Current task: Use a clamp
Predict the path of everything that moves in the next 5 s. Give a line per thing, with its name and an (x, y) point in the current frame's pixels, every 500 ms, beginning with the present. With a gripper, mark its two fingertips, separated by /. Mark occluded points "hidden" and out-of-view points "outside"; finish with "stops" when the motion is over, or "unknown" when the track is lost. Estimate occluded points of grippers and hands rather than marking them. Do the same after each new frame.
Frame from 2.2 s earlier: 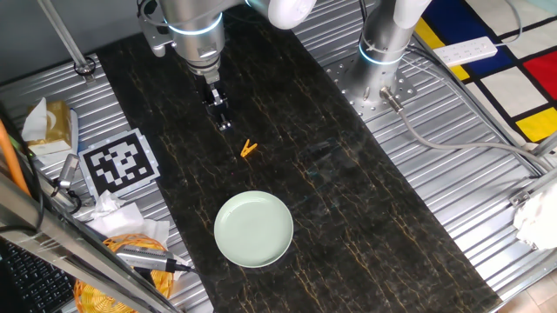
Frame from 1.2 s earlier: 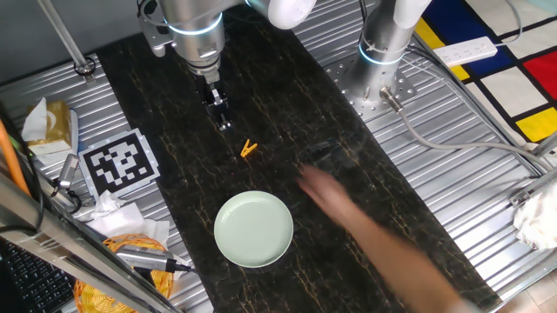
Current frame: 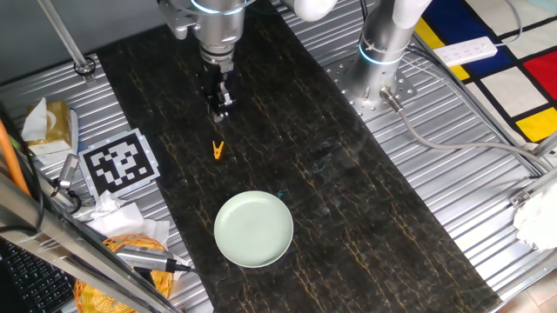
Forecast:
gripper: (218, 120)/(211, 110) (214, 115)/(214, 115) (215, 116)/(215, 116) (214, 117)/(214, 117) (215, 118)/(215, 118) (215, 121)/(215, 121) (215, 118)/(215, 118) (207, 117)/(201, 114) (199, 117)/(193, 114) (200, 122)/(200, 122) (207, 120)/(207, 120)

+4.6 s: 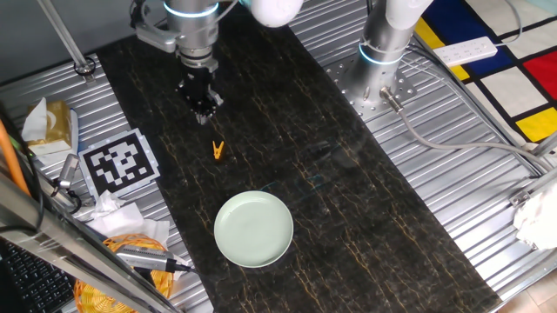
gripper: (203, 120)/(203, 120) (209, 121)/(209, 121) (213, 125)/(213, 125) (214, 127)/(214, 127) (214, 127)/(214, 127) (215, 127)/(215, 127) (215, 126)/(215, 126) (215, 125)/(215, 125) (216, 125)/(215, 125) (222, 124)/(209, 121) (223, 120)/(210, 118)

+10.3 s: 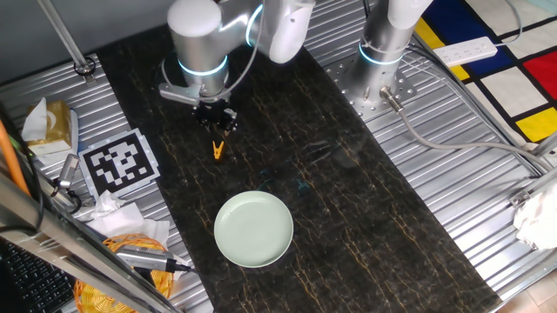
gripper: (225, 132)/(212, 129) (224, 137)/(211, 134) (224, 139)/(212, 136) (225, 143)/(213, 139) (225, 143)/(213, 139) (224, 144)/(211, 141) stops

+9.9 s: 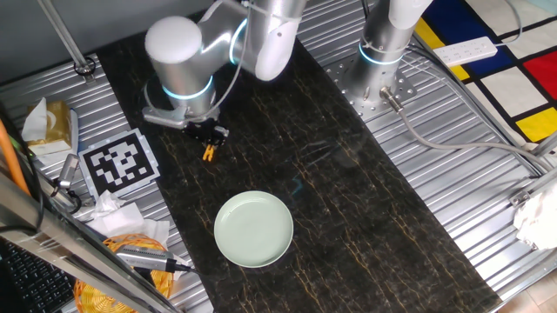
orange clothespin: (209, 153) (206, 160) (205, 165) stops
gripper: (215, 145)/(210, 144) (211, 151)/(207, 150) (209, 157)/(205, 156) stops

